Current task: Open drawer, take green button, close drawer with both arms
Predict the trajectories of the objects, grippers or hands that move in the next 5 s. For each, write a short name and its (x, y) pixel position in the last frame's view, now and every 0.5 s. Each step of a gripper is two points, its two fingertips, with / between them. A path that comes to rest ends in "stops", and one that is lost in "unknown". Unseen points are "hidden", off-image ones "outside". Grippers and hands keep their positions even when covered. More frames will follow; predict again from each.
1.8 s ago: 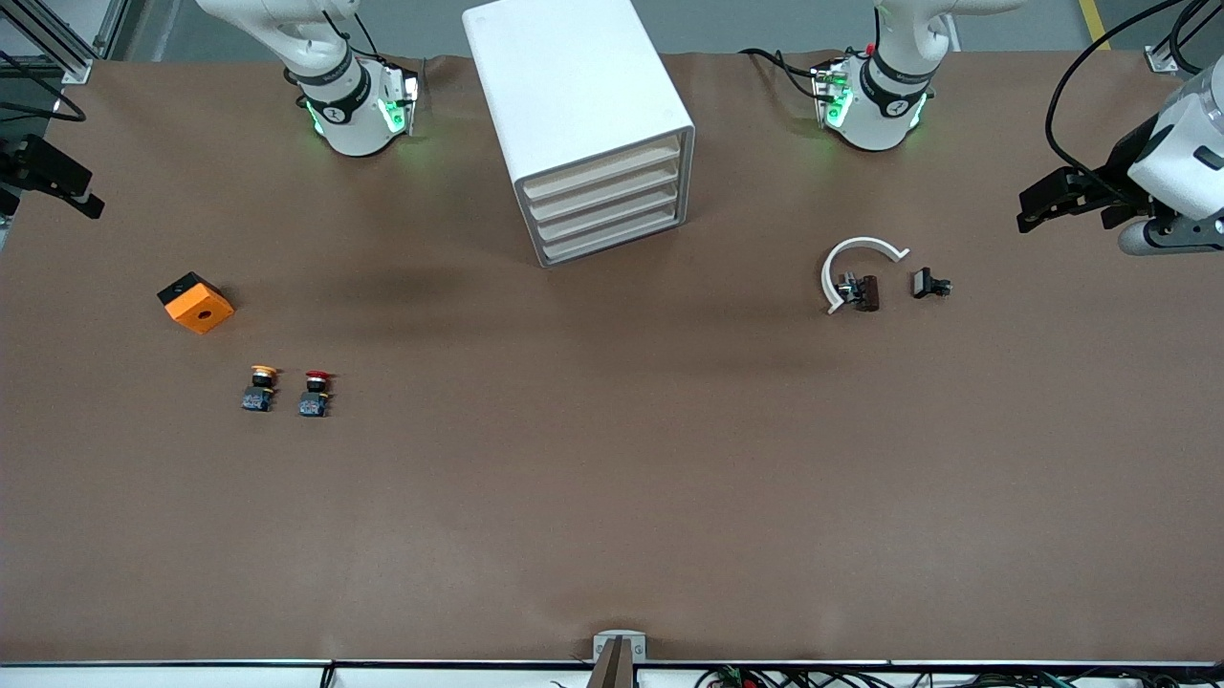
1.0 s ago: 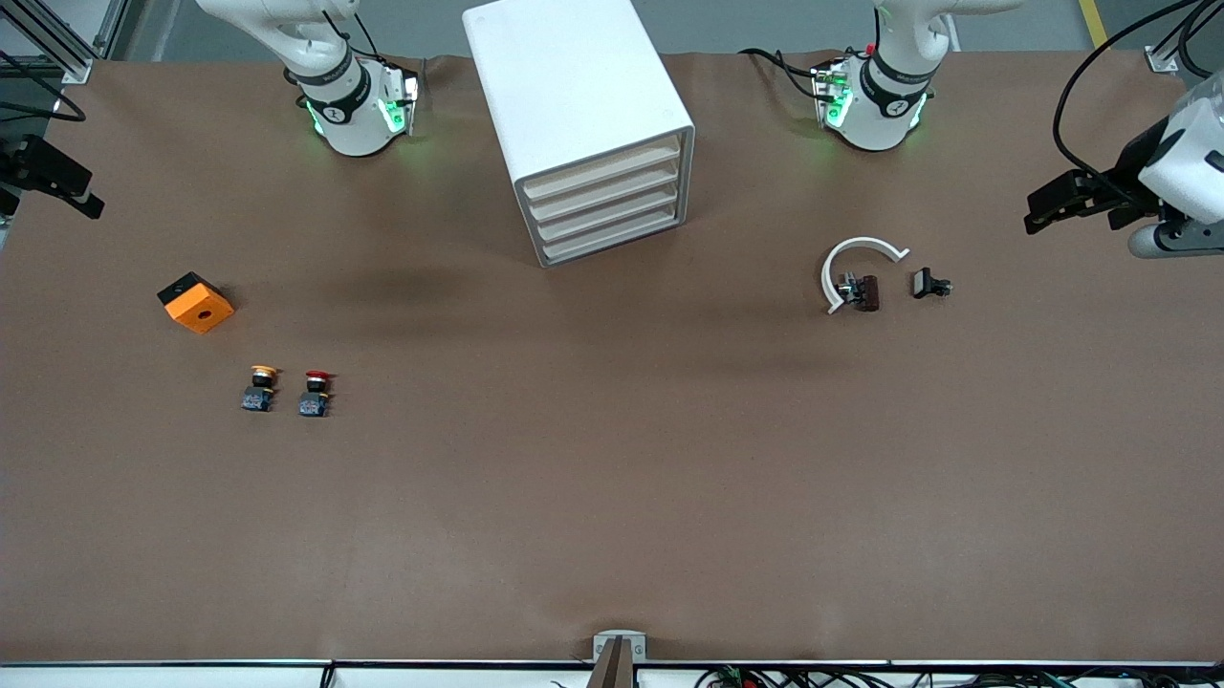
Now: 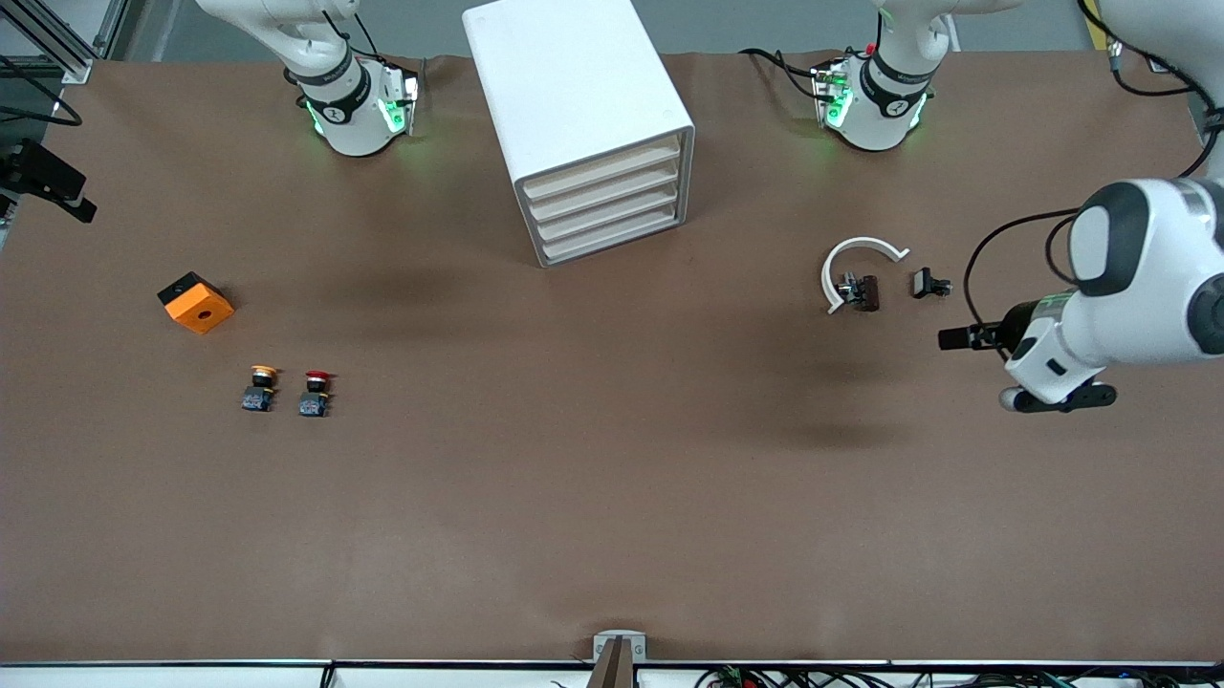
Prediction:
robot's left gripper: (945, 339)/(1002, 334) (892, 360)/(946, 347) (806, 384)/(846, 347) (729, 360)/(749, 310) (676, 311)/(685, 264) (655, 258)/(664, 218) (654, 235)/(657, 207) (644, 205)/(646, 184) (642, 190)/(643, 187) (643, 192)/(643, 190) (650, 217)/(650, 215)
robot's right gripper: (7, 211)/(89, 216) (7, 211)/(89, 216) (8, 211)/(90, 216) (6, 211)/(88, 216) outside/(82, 219) (29, 253)/(109, 257) (65, 276)/(142, 277) (95, 301)/(165, 311) (218, 278)/(278, 309) (317, 265)/(364, 307) (423, 262)/(461, 309)

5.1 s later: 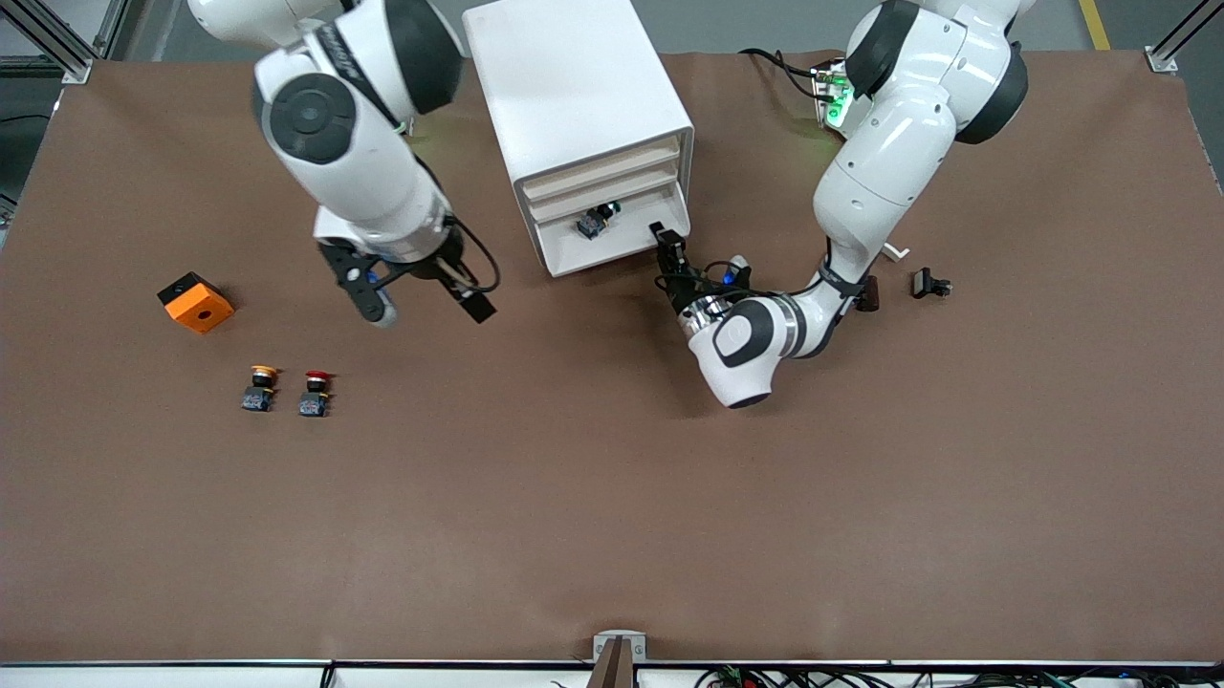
white drawer: (604, 206) (615, 237) (620, 251) stops
green button: (599, 220) (613, 251) (620, 264) (621, 268) (622, 269) (622, 269) (622, 269) (622, 269) (556, 281) (439, 295) (365, 327)
robot's left gripper: (652, 225)/(652, 223) (669, 259)/(669, 256) (670, 275)/(670, 272) (670, 289)/(671, 269) (672, 303)/(675, 272) (685, 325)/(692, 287) (704, 337)/(723, 291) (707, 390)/(737, 346) (704, 413)/(750, 388) (686, 407)/(734, 386) (650, 383)/(697, 362)
robot's right gripper: (449, 263)/(485, 311) (542, 262)/(573, 307) (579, 260)/(614, 299) (592, 261)/(629, 296) (595, 262)/(633, 294) (591, 266)/(628, 298) (590, 271)/(624, 300) (606, 278)/(622, 292) (541, 285)/(562, 300) (406, 302)/(432, 313) (331, 360)/(357, 365)

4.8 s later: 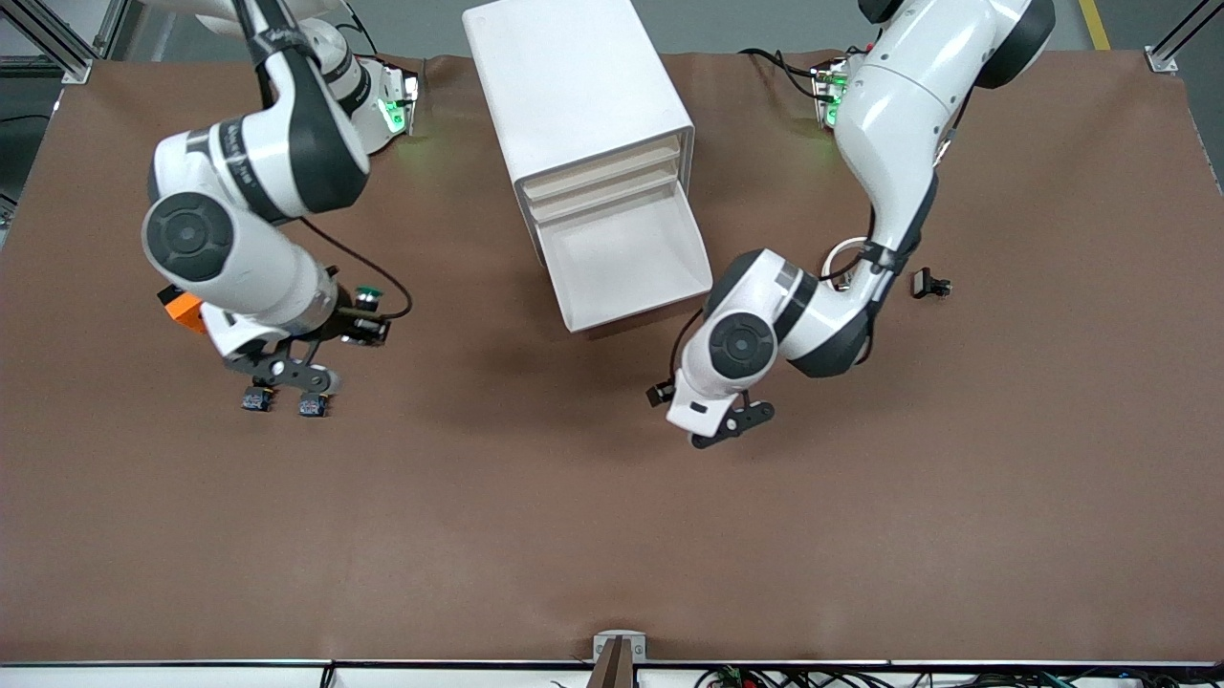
white drawer: (622, 256) (619, 249) (617, 241) (613, 229) (608, 212) (602, 195) (599, 185) stops
green button: (363, 317) (367, 344) (371, 371) (373, 386) stops
robot's left gripper: (664, 395)/(712, 374) (636, 369)/(683, 349) (608, 329)/(655, 311) (594, 302)/(640, 284) (577, 276)/(622, 257) (571, 261)/(616, 241) (567, 240)/(611, 219) (568, 243)/(612, 222) (605, 322)/(649, 293) (723, 351)/(776, 322) (846, 302)/(912, 288)
robot's right gripper: (350, 331)/(377, 338) (346, 391)/(370, 395) (358, 407)/(380, 408) (353, 404)/(375, 405) (360, 399)/(381, 401) (350, 396)/(388, 400) (316, 398)/(365, 405) (217, 375)/(270, 379) (119, 337)/(184, 341) (30, 314)/(105, 321) outside/(80, 257)

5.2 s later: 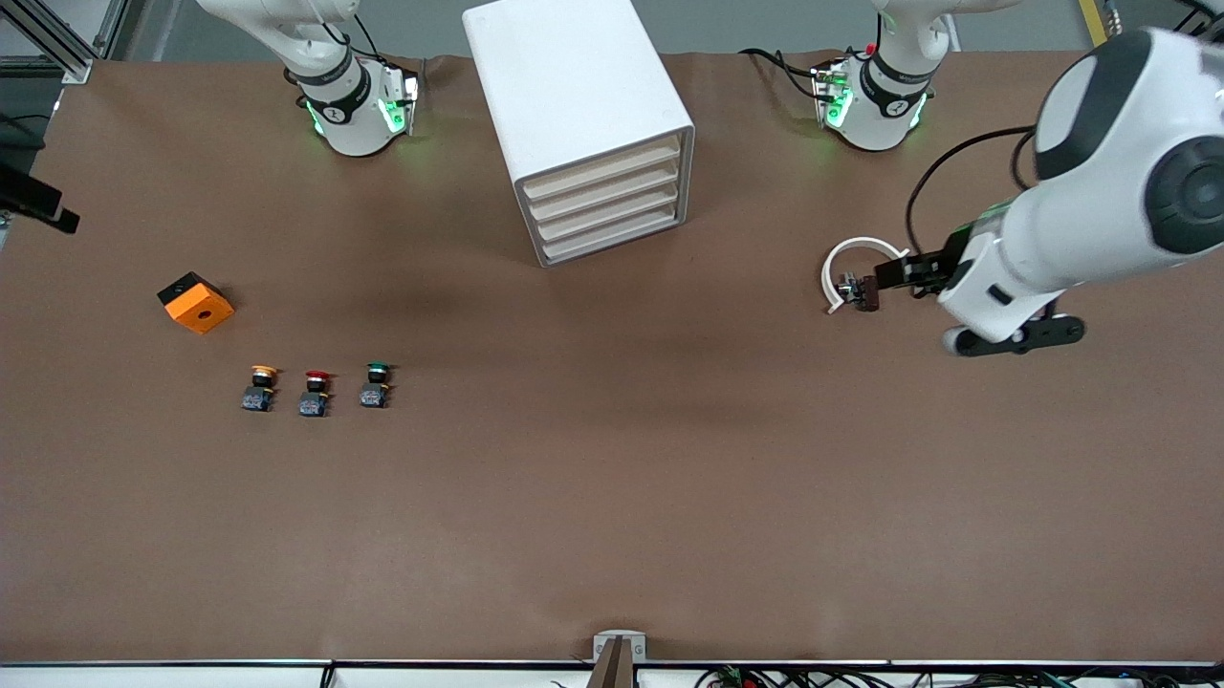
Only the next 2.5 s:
robot's left gripper: (886, 280)/(956, 270) (979, 222)/(1052, 220) (997, 216)/(1069, 214) (1038, 219)/(1117, 218) (1030, 229)/(1109, 228) (1028, 227)/(1106, 226)
robot's right gripper: outside/(73, 224) (19, 192)/(95, 199) (11, 190)/(89, 196) (4, 198)/(84, 204) (13, 200)/(93, 205) (2, 195)/(84, 201)

